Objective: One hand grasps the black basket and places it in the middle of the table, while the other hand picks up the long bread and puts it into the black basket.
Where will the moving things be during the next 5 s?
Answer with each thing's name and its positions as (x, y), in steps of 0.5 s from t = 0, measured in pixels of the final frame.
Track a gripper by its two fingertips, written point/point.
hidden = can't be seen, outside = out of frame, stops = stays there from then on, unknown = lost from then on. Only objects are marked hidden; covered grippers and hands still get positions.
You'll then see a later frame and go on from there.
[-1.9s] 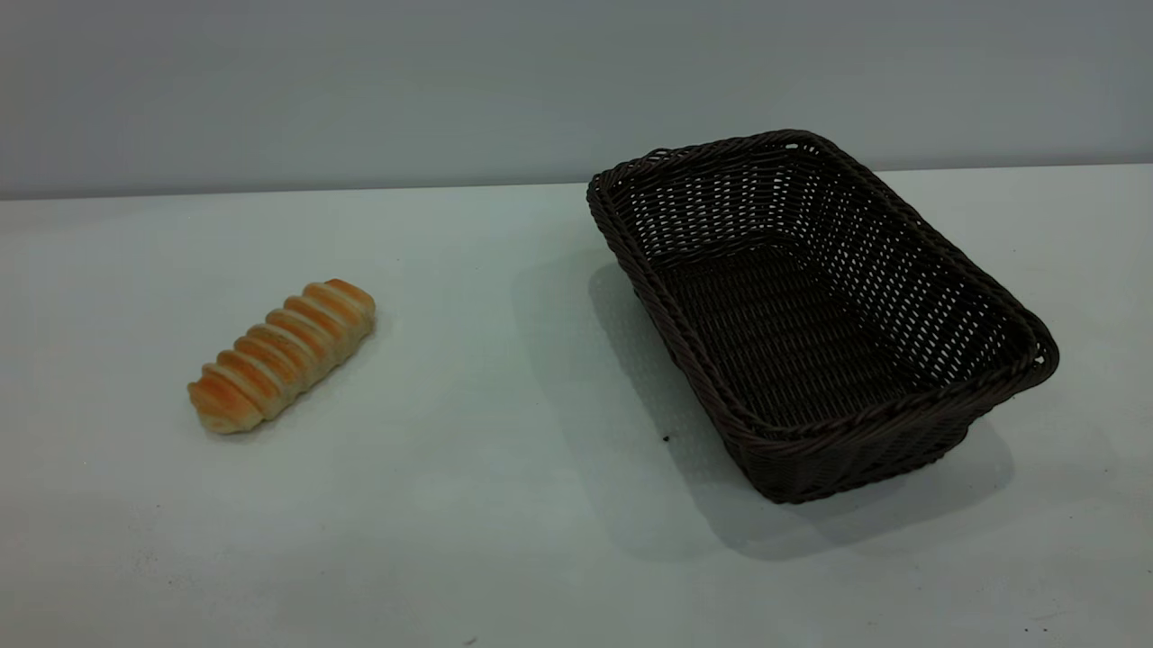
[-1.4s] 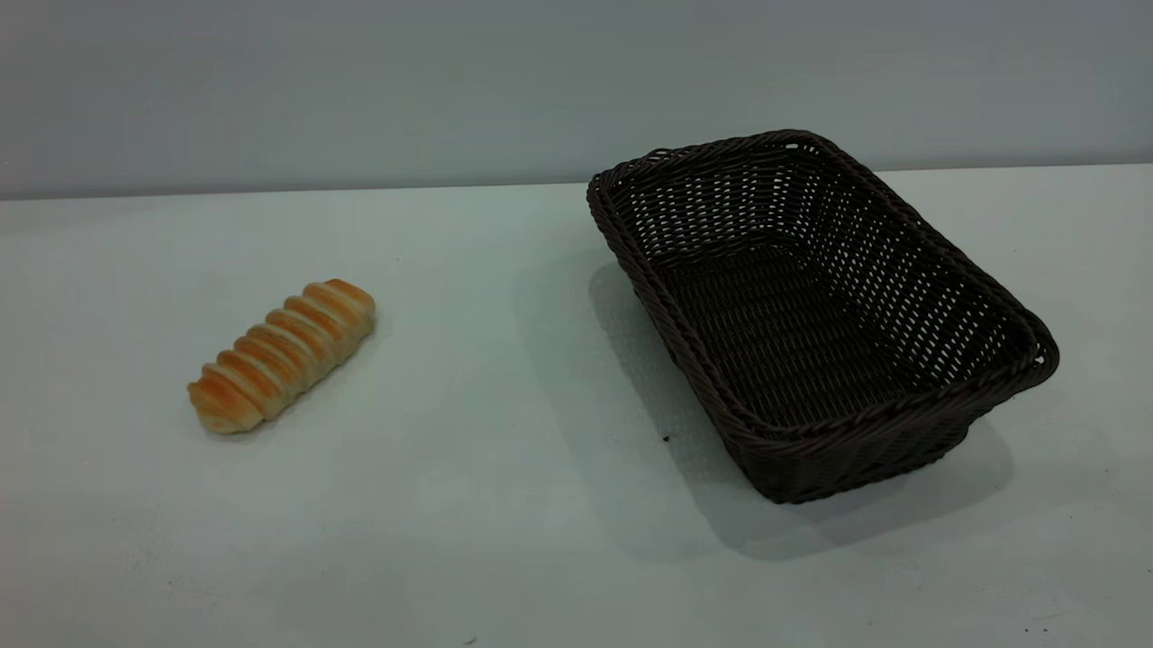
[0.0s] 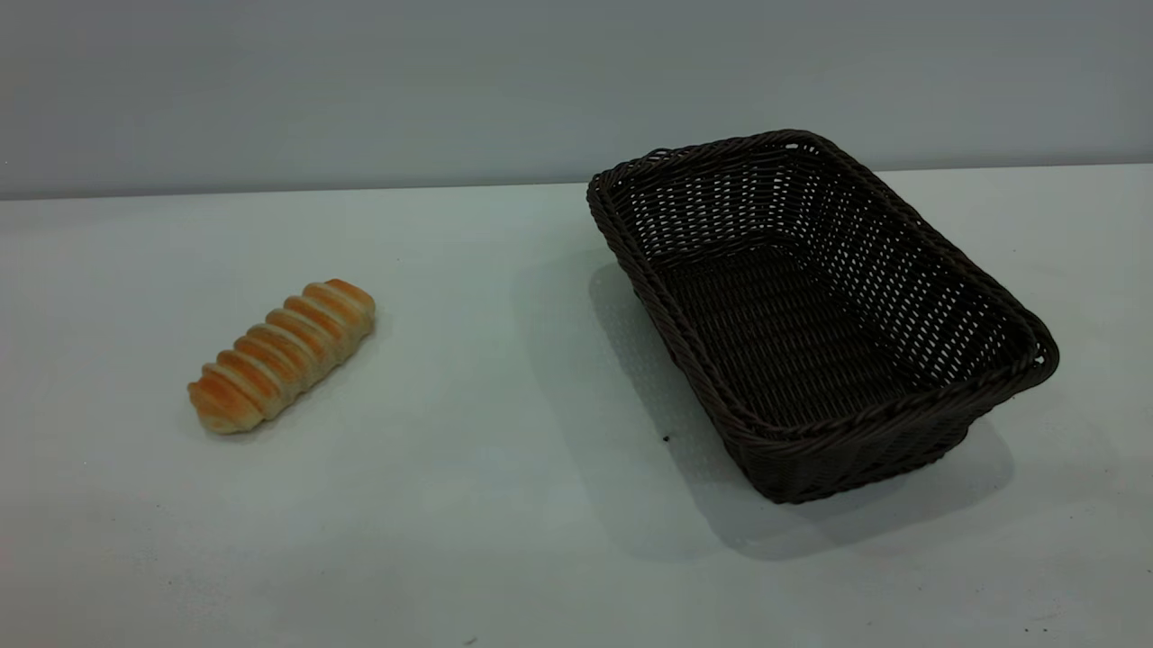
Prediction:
black wicker basket: (822, 315) (822, 315) (822, 315) (822, 315) (822, 315) (822, 315) (822, 315) (822, 315) (822, 315) (797, 325) (707, 362)
robot's right gripper: outside outside outside outside outside (891, 461)/(988, 451) (883, 356)/(968, 379) (905, 368)/(976, 398) (886, 347)/(957, 401) (920, 411)/(980, 470) (895, 391)/(906, 402)

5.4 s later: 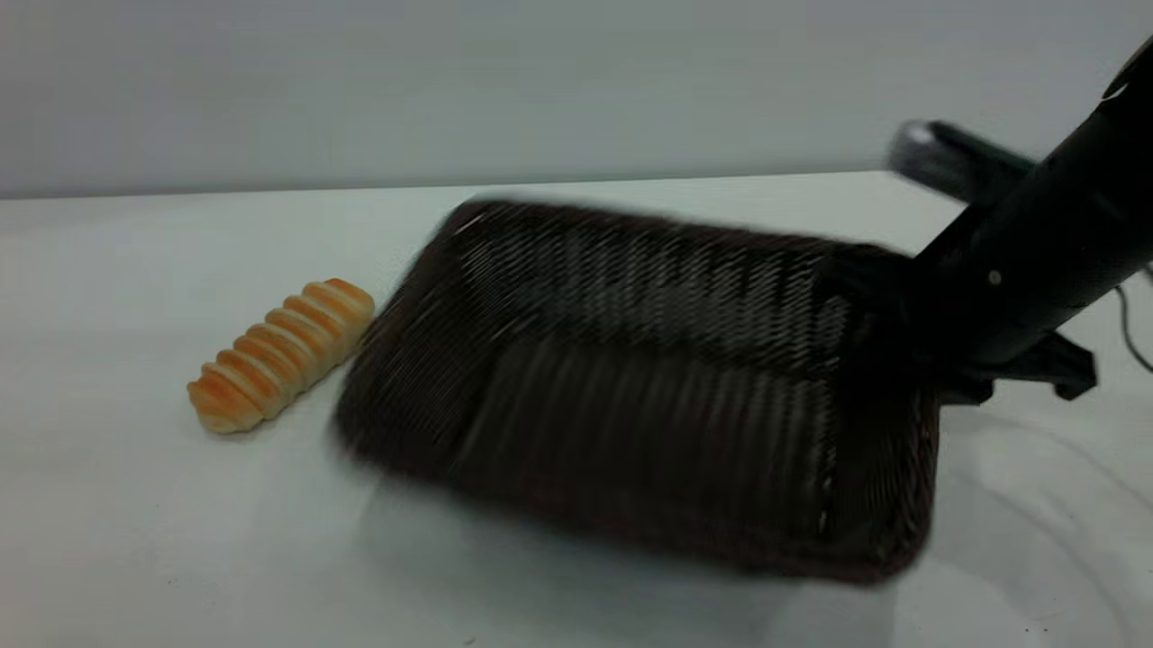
black wicker basket: (643, 389) (566, 434) (548, 416) (537, 403) stops
robot's left gripper: outside outside outside outside outside outside outside outside/(21, 252) (35, 307)/(107, 334) (168, 306)/(200, 359) (222, 333)/(250, 387)
robot's right gripper: (859, 389)/(872, 395) (766, 415)/(778, 418) (731, 374)/(748, 379) (738, 337)/(798, 362) (867, 205)/(922, 245) outside outside outside outside outside outside

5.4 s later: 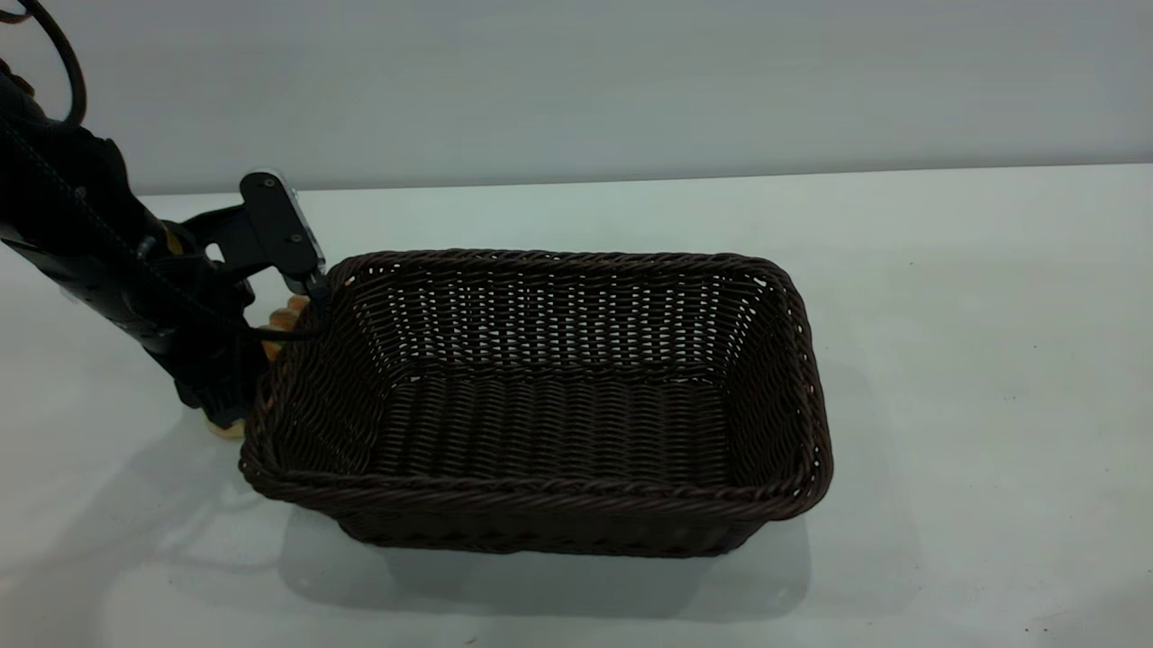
long ridged bread: (279, 360) (271, 359) (240, 243) (281, 157) (343, 217) (385, 326) (418, 409) stops
robot's left gripper: (250, 356)/(270, 408) (260, 387)/(264, 397) (226, 292)/(233, 300) (225, 137)/(233, 143) (368, 251)/(373, 260) (360, 253)/(397, 307) outside/(170, 38) outside outside outside outside

